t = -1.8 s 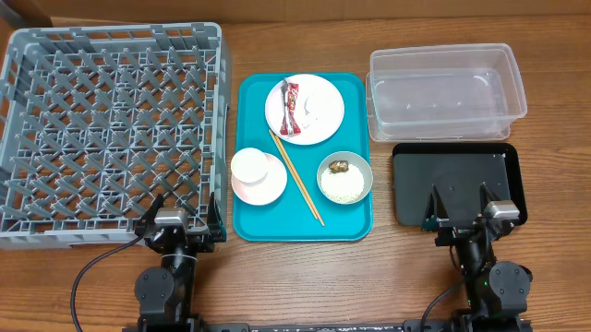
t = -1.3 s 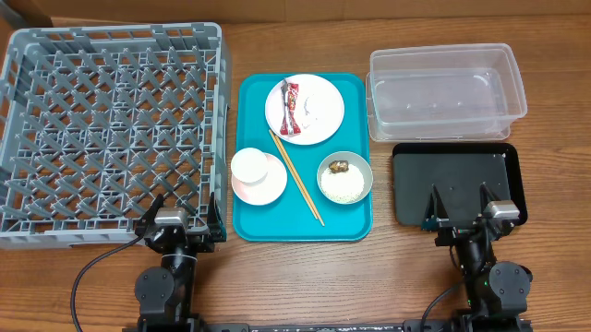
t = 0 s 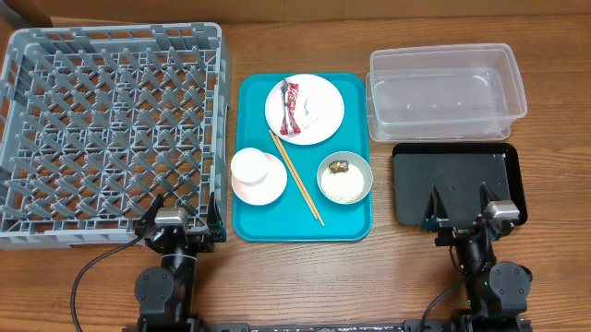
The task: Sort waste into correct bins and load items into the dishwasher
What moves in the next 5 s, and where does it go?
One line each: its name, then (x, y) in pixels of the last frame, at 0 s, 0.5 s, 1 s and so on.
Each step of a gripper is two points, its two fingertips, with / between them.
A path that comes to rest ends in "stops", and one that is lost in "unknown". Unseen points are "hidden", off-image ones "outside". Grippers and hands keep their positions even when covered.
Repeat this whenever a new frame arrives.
robot's left gripper: (163, 196)/(212, 194) (163, 196)/(212, 194) (164, 196)/(212, 194) (164, 202)/(213, 200) (159, 190)/(210, 187) (165, 196)/(214, 191) (163, 203)/(212, 197) (142, 200)/(192, 188) stops
robot's right gripper: (433, 187)/(480, 185) (433, 187)/(480, 185) (433, 186)/(481, 185) (429, 192)/(473, 193) (429, 193)/(474, 195) (413, 177)/(456, 183) (394, 152)/(436, 158) (337, 97)/(383, 91) (302, 95)/(336, 88) (298, 114)/(327, 110) (316, 116)/(317, 116)

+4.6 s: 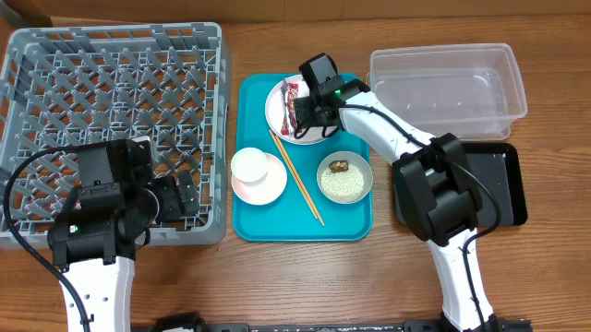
red snack wrapper: (290, 108) (290, 108) (290, 108) (290, 108) hidden hidden hidden (388, 87) (403, 84) (405, 87) (405, 89)
robot's right gripper: (301, 115)/(325, 112) (320, 110)/(321, 110) (378, 63)/(416, 76) (301, 68)/(342, 72) (271, 112)/(299, 109) (285, 118)/(299, 117) (301, 128)/(301, 128) (379, 74)/(380, 74) (415, 76)/(434, 88) (437, 125)/(459, 137) (365, 159)/(390, 161)

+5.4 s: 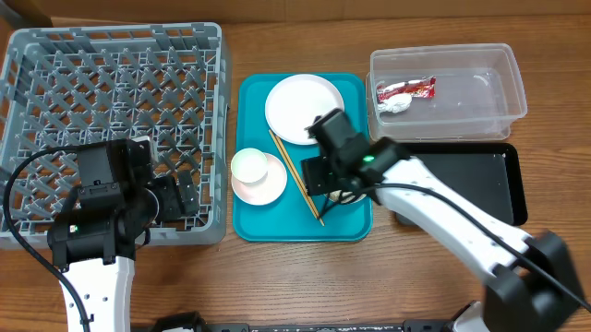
grey bowl: (344, 177) (347, 179) (350, 181) (353, 183) (384, 176) (406, 176) (423, 171) (434, 162) (418, 160) (379, 160) (344, 153)
white rice: (343, 183) (346, 184) (349, 186) (352, 187) (389, 186) (422, 192) (432, 196) stops
robot's right gripper: (305, 178)/(329, 173) (311, 184)/(322, 182) (321, 184)/(322, 184) (331, 179)/(331, 179) (379, 155)/(379, 155) (407, 157)/(407, 157) (430, 152)/(430, 152) (447, 141)/(447, 141) (438, 135)/(438, 136) (374, 144)/(374, 144) (328, 163)/(328, 163)

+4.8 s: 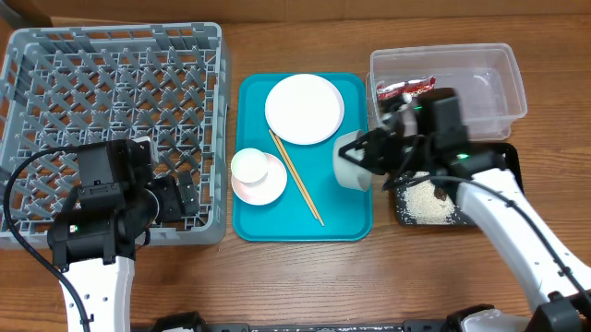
grey bowl: (353, 160) (331, 143) (331, 157) (330, 171) stops
white cup: (250, 166) (250, 166) (250, 166) (250, 166) (250, 166) (253, 168) (264, 164) (278, 143) (295, 123) (293, 125) (301, 119)
robot's left gripper: (142, 201)/(193, 189) (142, 201)/(193, 189) (142, 201)/(193, 189) (142, 201)/(193, 188) (142, 201)/(193, 188) (142, 201)/(193, 188) (142, 201)/(193, 188) (144, 199)/(194, 187) (195, 161)/(235, 161) (239, 123)/(263, 139) (254, 129)/(275, 148)
robot's right gripper: (340, 154)/(340, 154) (317, 164)/(317, 164) (306, 186)/(313, 182) (274, 140)/(295, 131) (266, 154)/(284, 150) (268, 170)/(277, 169) (278, 176)/(279, 176) (289, 159)/(289, 159) (319, 128)/(319, 128) (312, 134)/(312, 134) (317, 130)/(317, 130)

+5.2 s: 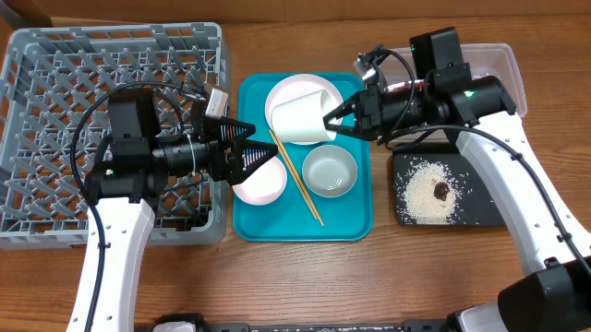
white cup: (304, 117) (293, 127) (287, 131) (287, 130) (285, 128) (244, 134) (151, 152) (146, 165) (141, 178) (138, 186) (138, 186)
robot's left gripper: (255, 130)/(276, 148) (275, 123)/(292, 152) (287, 127)/(299, 155) (289, 130)/(298, 153) (282, 130)/(295, 148) (240, 143)/(263, 151) (138, 182)/(167, 174) (126, 197)/(155, 186) (122, 201)/(161, 186) (119, 171)/(163, 152) (211, 147)/(256, 151)
robot's right gripper: (323, 125)/(323, 125) (308, 138)/(308, 138) (306, 141)/(306, 141) (306, 140)/(306, 140) (305, 136)/(312, 139) (354, 137)/(369, 144) (423, 145)/(442, 152) (427, 145)/(446, 153) (427, 145)/(446, 153) (426, 146)/(447, 154) (428, 151)/(466, 164)

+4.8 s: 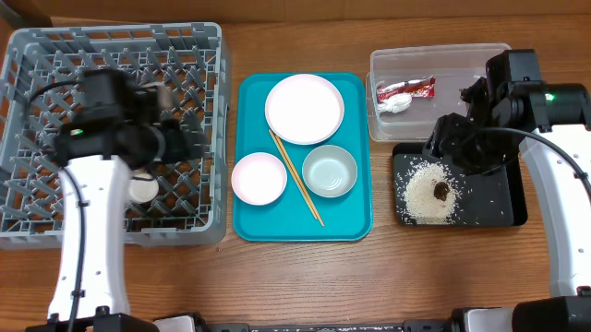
small pink bowl: (259, 179) (259, 179) (259, 179) (259, 179) (258, 179) (218, 132) (184, 96) (178, 101) (172, 105) (166, 110) (155, 124)
robot's left gripper: (170, 149)/(215, 142) (250, 157)/(292, 169) (272, 187)/(296, 195) (279, 193)/(288, 196) (282, 188)/(282, 188) (253, 121)/(253, 121) (197, 98)/(197, 98) (182, 98)/(182, 98) (180, 97)/(180, 97) (160, 119)/(164, 113) (139, 144)/(148, 124)
robot's right gripper: (426, 152)/(454, 162) (439, 150)/(481, 165) (440, 151)/(482, 168) (440, 152)/(482, 168) (440, 152)/(482, 168) stops

